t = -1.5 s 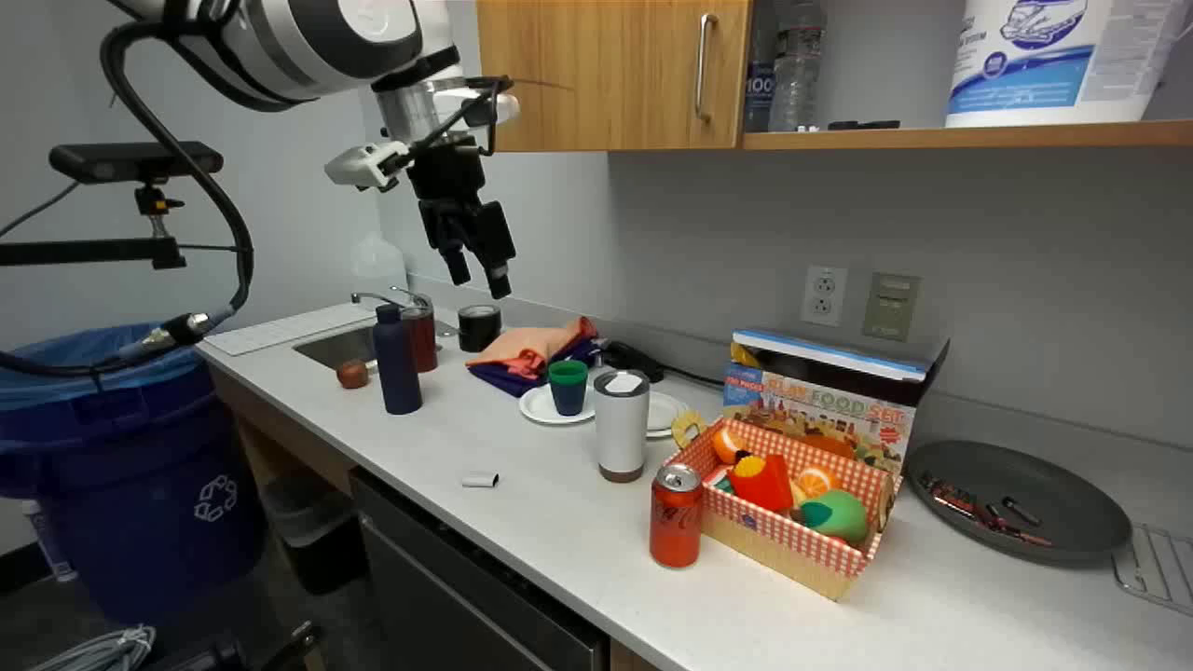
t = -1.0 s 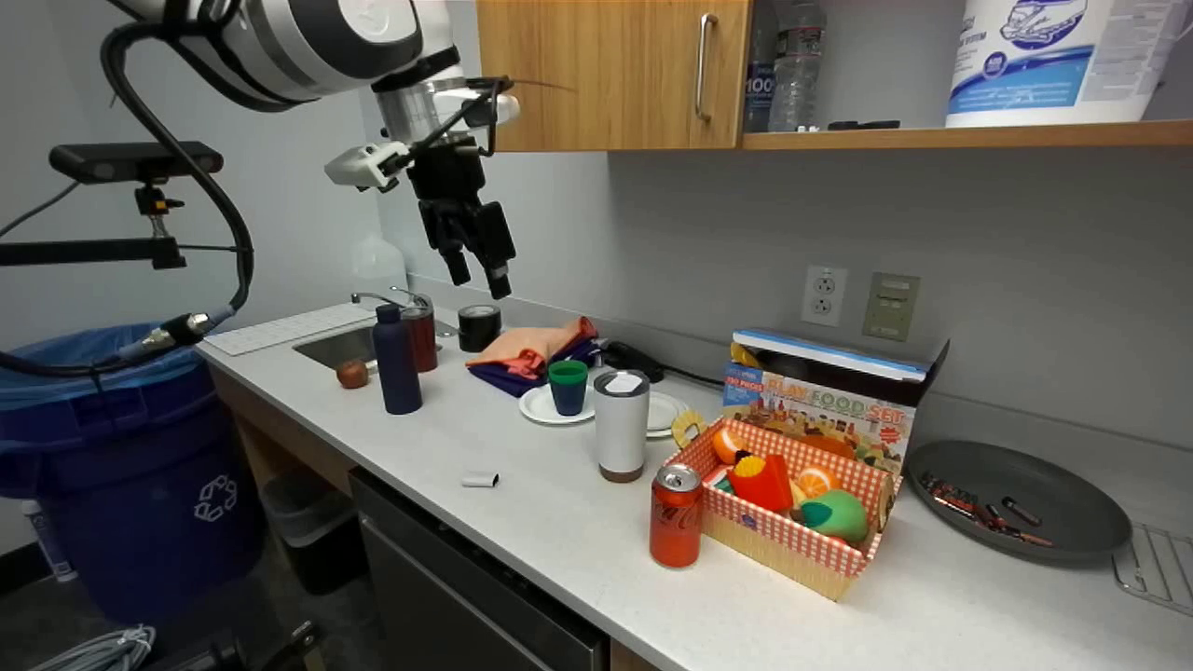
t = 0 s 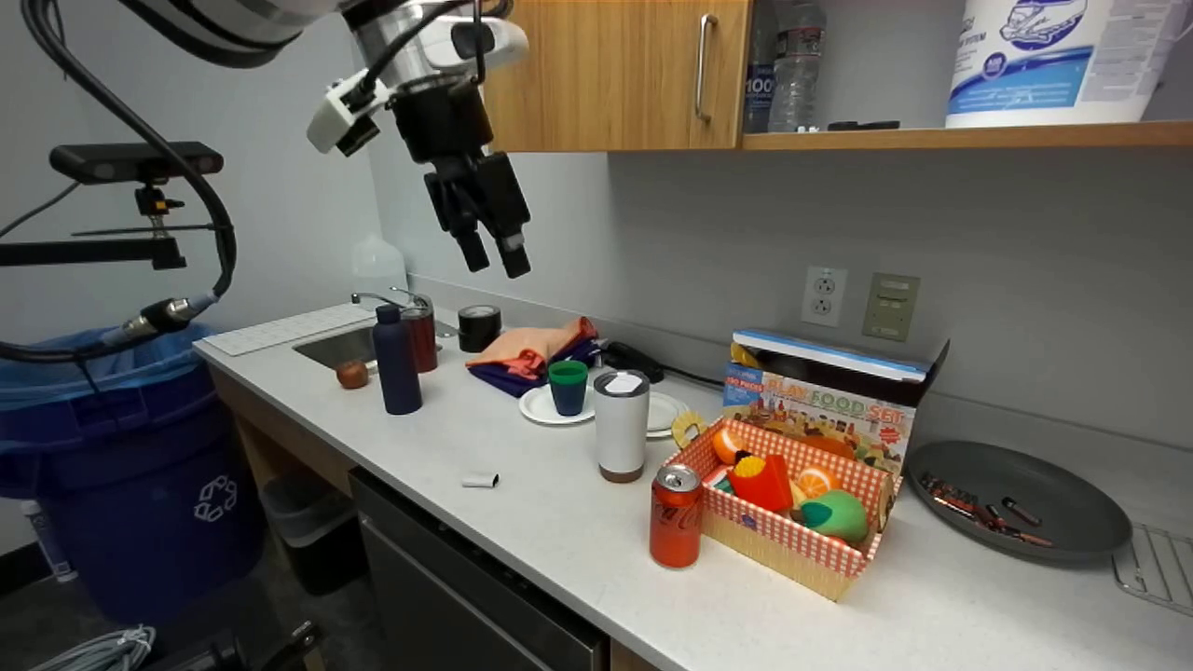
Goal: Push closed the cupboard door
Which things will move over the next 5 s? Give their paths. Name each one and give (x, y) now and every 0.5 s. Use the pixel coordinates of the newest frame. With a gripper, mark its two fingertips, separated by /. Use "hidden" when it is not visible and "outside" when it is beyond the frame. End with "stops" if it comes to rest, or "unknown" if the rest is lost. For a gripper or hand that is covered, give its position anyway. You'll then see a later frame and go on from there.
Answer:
black robot gripper: (479, 267)/(518, 274) (504, 244)/(540, 249) (529, 222)/(561, 224) (714, 145)/(784, 139) (928, 67)/(1074, 37) outside outside outside outside outside outside

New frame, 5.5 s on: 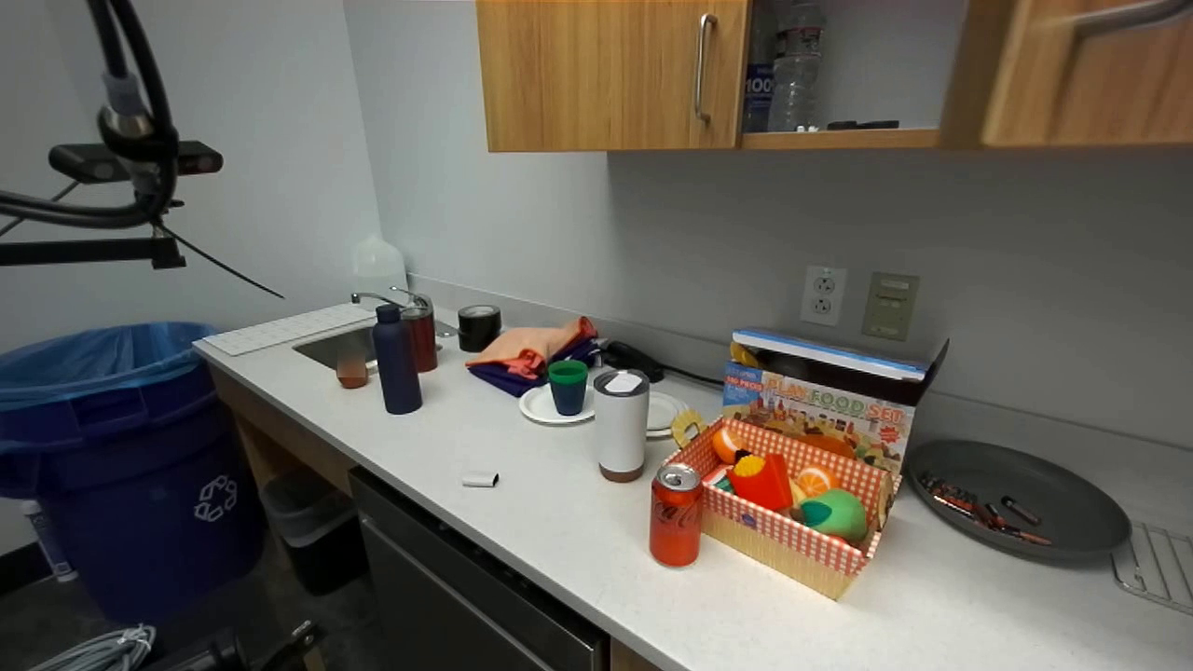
wooden cupboard door: (1077, 71) (990, 71) (956, 73) (947, 73) (945, 73) (949, 73) (964, 71) stops

